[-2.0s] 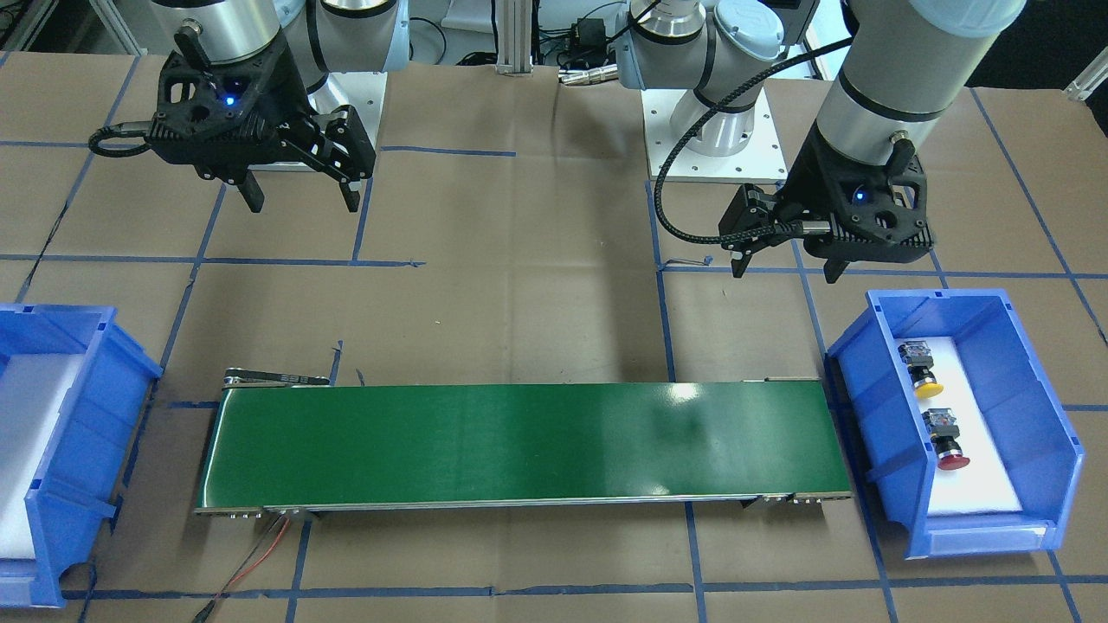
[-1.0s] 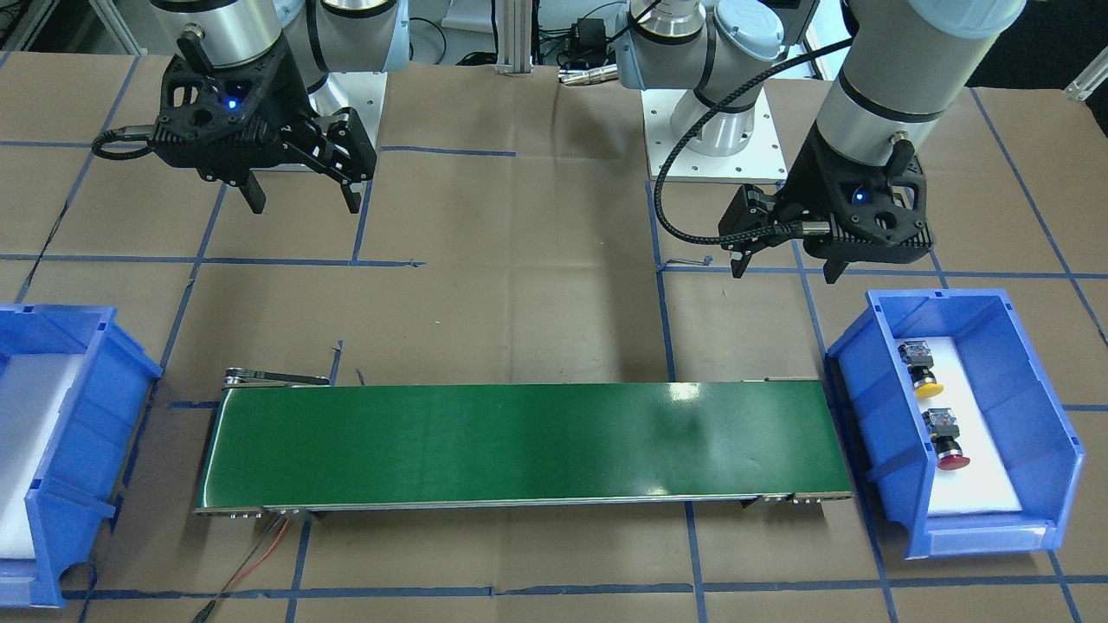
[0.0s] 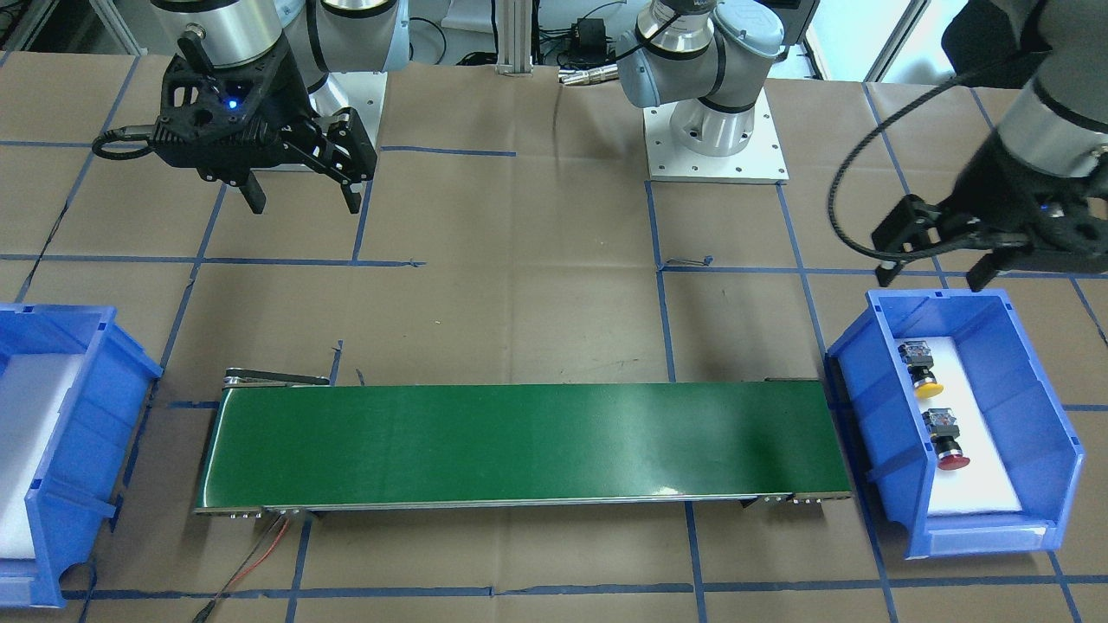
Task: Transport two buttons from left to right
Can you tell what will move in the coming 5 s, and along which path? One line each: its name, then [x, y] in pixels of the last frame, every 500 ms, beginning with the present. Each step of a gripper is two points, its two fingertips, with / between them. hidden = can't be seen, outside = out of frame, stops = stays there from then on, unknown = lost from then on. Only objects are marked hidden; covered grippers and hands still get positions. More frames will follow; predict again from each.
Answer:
yellow push button: [921, 369] [921, 369] [921, 369] [921, 369] [921, 369] [921, 369] [921, 369] [923, 369] [931, 372] [976, 359] [1025, 344]
robot's left gripper: [963, 286]/[880, 281] [1076, 268]/[1004, 268] [1044, 281]/[979, 281] [1000, 309]/[939, 307] [973, 341]/[916, 338] [956, 362]/[900, 358] [939, 365]/[884, 361] [939, 360]/[893, 359] [933, 364]/[909, 364] [968, 359]/[942, 359] [1019, 331]/[990, 330]

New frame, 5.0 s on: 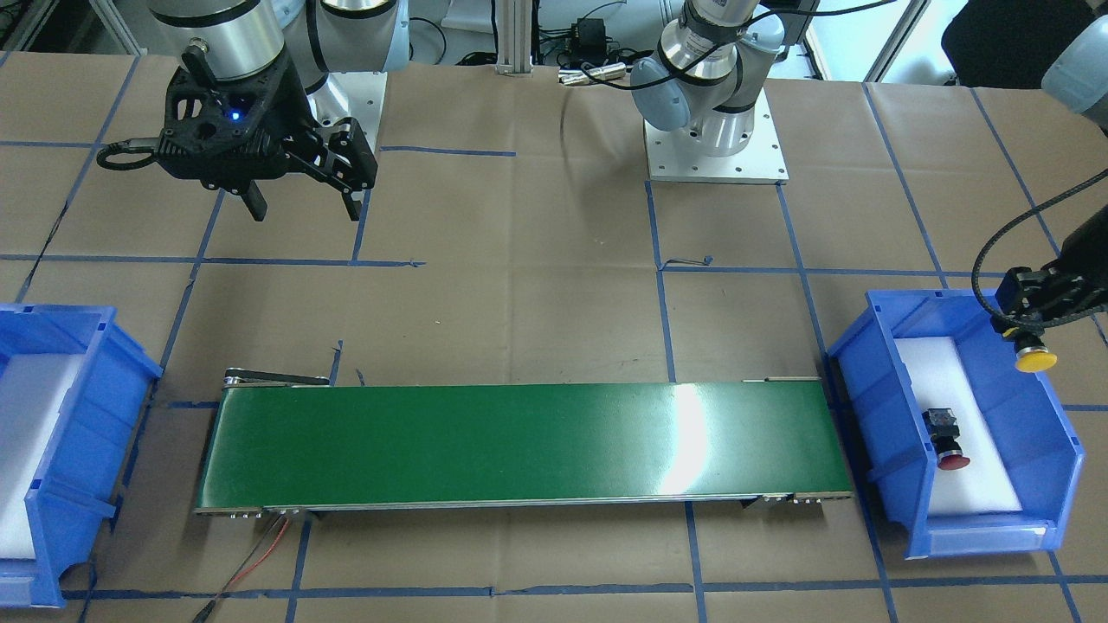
yellow push button: [1028, 343] [978, 367] [925, 390] [867, 407] [809, 425] [761, 438] [745, 437] [728, 436] [712, 436] [695, 436] [680, 436]
robot's left gripper: [1021, 330]/[993, 329] [1009, 347]/[976, 346] [912, 374]/[879, 375] [808, 405]/[777, 406] [775, 424]/[747, 426] [772, 417]/[743, 420] [810, 415]/[746, 425] [868, 388]/[795, 399] [919, 372]/[841, 380] [1028, 372]/[952, 374] [1056, 386]/[985, 386]

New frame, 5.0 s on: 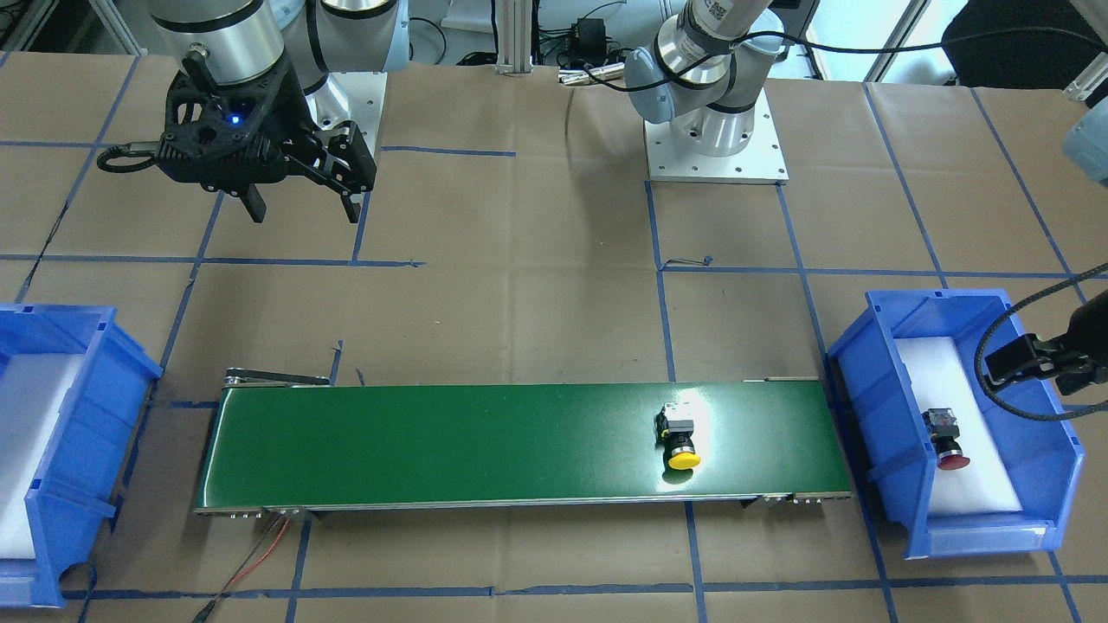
yellow push button: [679, 436] [662, 437] [645, 438] [629, 438] [613, 438] [598, 438] [582, 439] [566, 439] [551, 440] [536, 440] [520, 440]
red push button: [945, 440] [945, 440] [945, 440] [946, 440] [958, 435] [989, 421] [983, 400] [975, 379] [941, 371] [874, 381] [827, 397]
robot's left gripper: [1055, 389]/[985, 389] [1021, 421]/[956, 422] [986, 437]/[925, 438] [973, 441]/[917, 442] [958, 444]/[928, 445] [992, 421]/[964, 422] [1026, 359]/[995, 360] [1007, 354]/[977, 355] [930, 374]/[899, 376] [857, 380]/[826, 382] [834, 392]/[804, 393]
robot's right gripper: [353, 218]/[267, 217] [353, 219]/[267, 218] [354, 223]/[268, 222] [356, 223]/[270, 222] [356, 222]/[270, 222] [356, 224]/[271, 223] [355, 227]/[269, 225] [356, 229]/[270, 228] [356, 233]/[271, 231] [355, 252]/[269, 251] [355, 261]/[269, 260]

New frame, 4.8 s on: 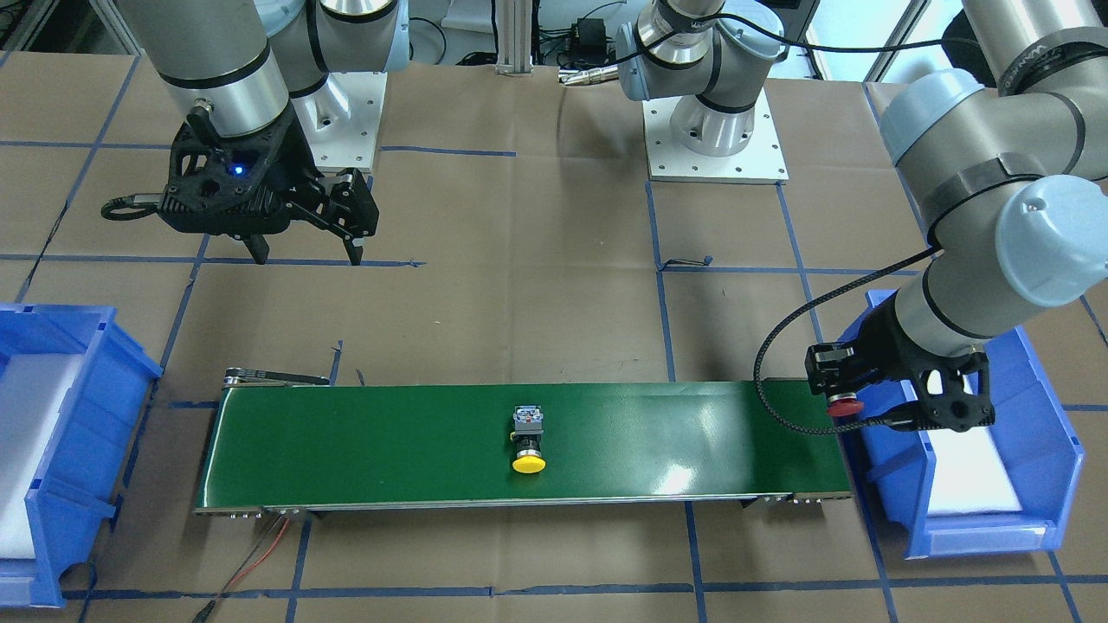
yellow push button: [528, 440] [513, 440] [497, 440] [481, 440] [465, 440] [449, 441] [430, 442] [412, 443] [393, 443] [375, 444] [365, 445]
red push button: [840, 386] [815, 408] [799, 421] [785, 431] [769, 431] [754, 431] [736, 431] [719, 431] [702, 431] [685, 431] [669, 431]
robot's left gripper: [846, 384]/[815, 386] [823, 404]/[794, 405] [806, 429]/[778, 429] [822, 437]/[772, 438] [856, 415]/[784, 415] [839, 336]/[760, 335] [817, 267]/[739, 265] [814, 264]/[736, 263] [818, 267]/[740, 268] [807, 271]/[726, 270] [805, 269]/[725, 267]
robot's right gripper: [355, 259]/[269, 258] [355, 262]/[269, 261] [353, 263]/[267, 261] [352, 264]/[266, 262] [350, 267]/[265, 265] [358, 289]/[275, 287] [368, 344]/[290, 341] [391, 396]/[317, 395] [408, 430]/[337, 429] [409, 443]/[342, 442] [393, 434]/[346, 432]

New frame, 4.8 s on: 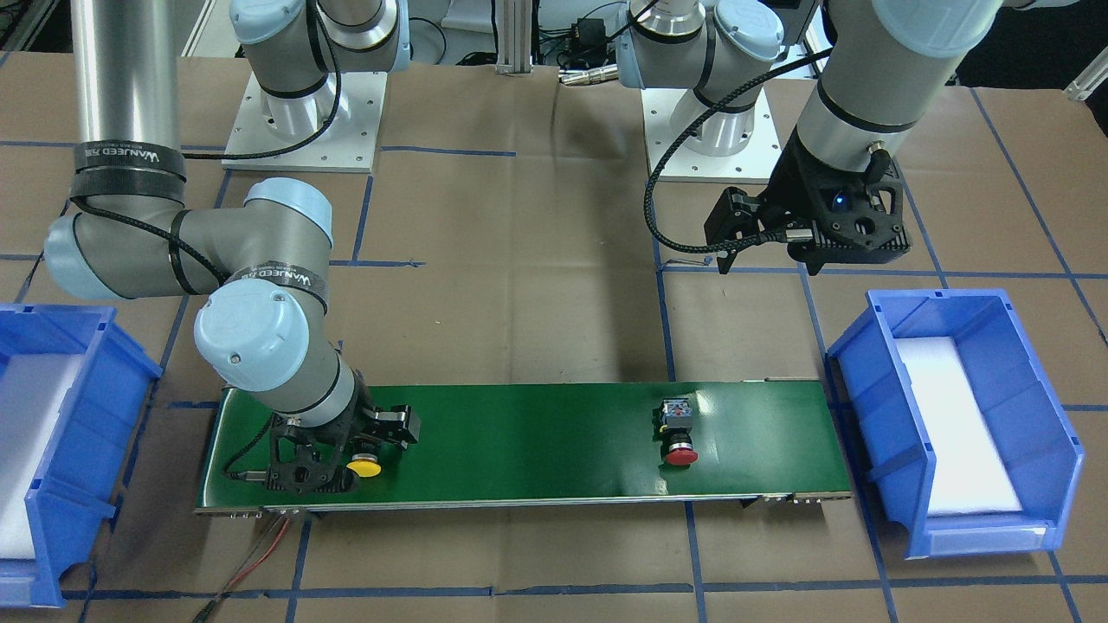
yellow push button: [365, 445] hidden hidden hidden [9, 401] [18, 398] [35, 392] [52, 386] stops
red push button: [677, 431] [660, 431] [643, 432] [626, 433] [609, 433] [592, 433] [574, 434] [557, 434] [537, 434] [520, 435] [501, 435]
robot's right gripper: [404, 442]/[340, 439] [366, 432]/[335, 430] [224, 424]/[189, 419] outside [5, 396]/outside [44, 385]/[11, 387] [63, 381]/[32, 382] [76, 378]/[46, 380] [78, 382]/[24, 385] [55, 388]/outside outside

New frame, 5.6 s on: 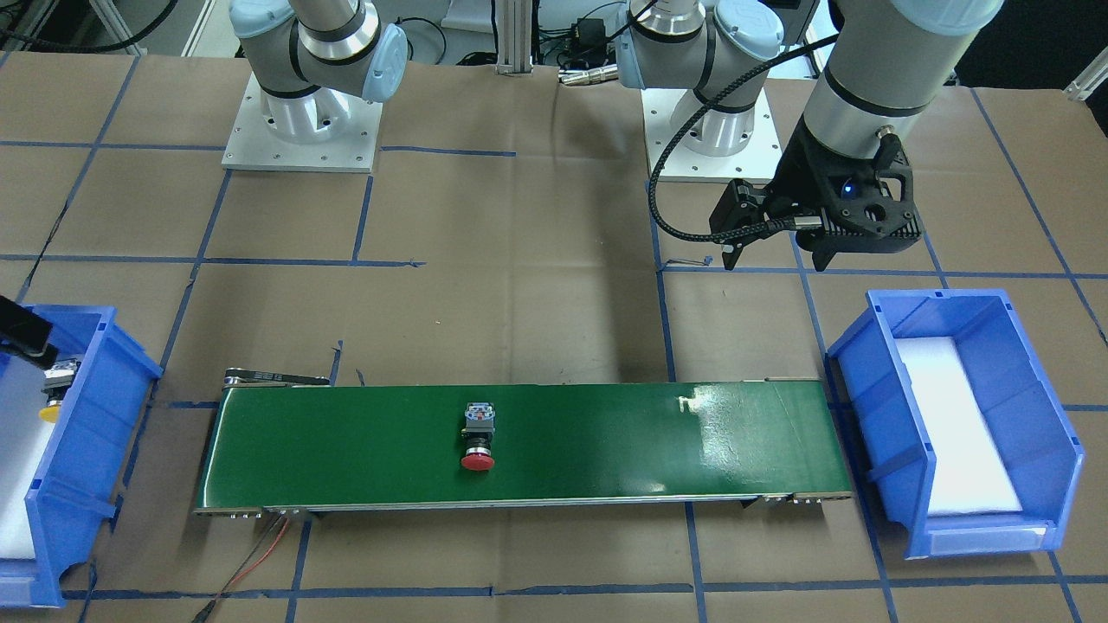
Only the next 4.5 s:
red push button: [478, 436] [459, 436] [440, 436] [421, 437] [402, 438] [383, 438] [363, 438] [344, 439] [326, 440] [306, 441]
robot's right gripper: [43, 361]/outside [207, 309]/[115, 300] [244, 311]/[157, 303] [277, 333]/[197, 327] [294, 366]/[218, 361] [318, 378]/[245, 373] [357, 392]/[286, 389] [369, 420]/[300, 418] [368, 433]/[303, 431] [324, 437]/[292, 436]

